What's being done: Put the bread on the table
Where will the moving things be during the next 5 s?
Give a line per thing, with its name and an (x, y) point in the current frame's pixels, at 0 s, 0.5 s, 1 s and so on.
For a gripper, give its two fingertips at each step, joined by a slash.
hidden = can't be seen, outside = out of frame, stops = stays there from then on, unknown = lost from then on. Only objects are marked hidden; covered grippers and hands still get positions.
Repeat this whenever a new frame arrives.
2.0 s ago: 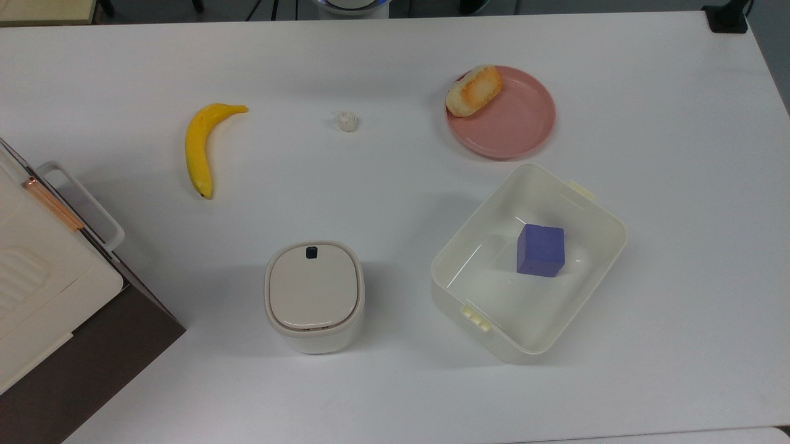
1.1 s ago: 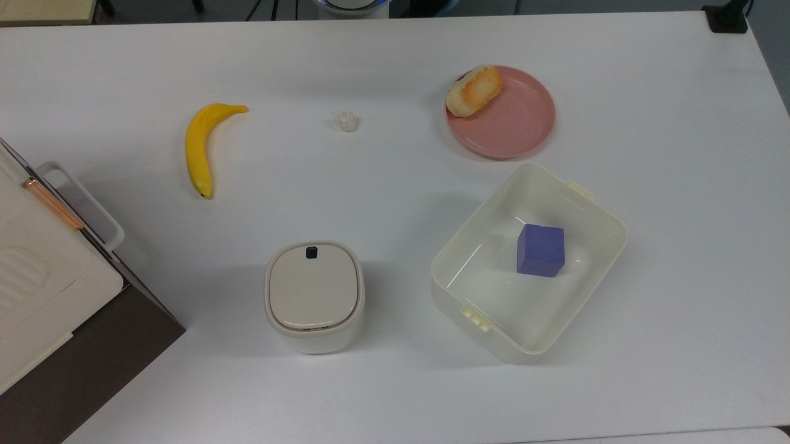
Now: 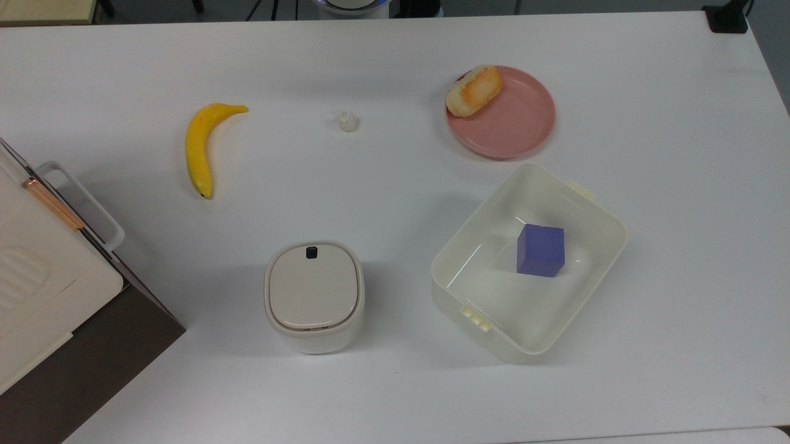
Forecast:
gripper: outside outside outside outside (298, 3)/outside (396, 34)/(461, 30) (444, 52)/(499, 46) (454, 57)/(501, 51) (452, 72)/(494, 67) (446, 82)/(480, 78) (459, 83)/(461, 83)

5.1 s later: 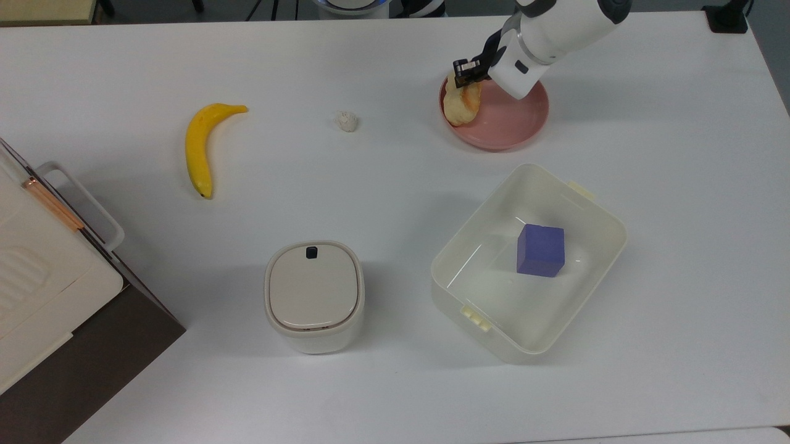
toasted bread roll: (463, 97) (457, 103) (425, 118) (390, 149) (362, 174) (365, 175) stops
gripper: (459, 83)/(461, 83) (460, 87)/(462, 87) (422, 100)/(424, 100) (391, 127)/(393, 128) (355, 128)/(390, 132) (317, 122)/(374, 134) (257, 52)/(321, 73) (231, 11)/(299, 28) outside outside outside

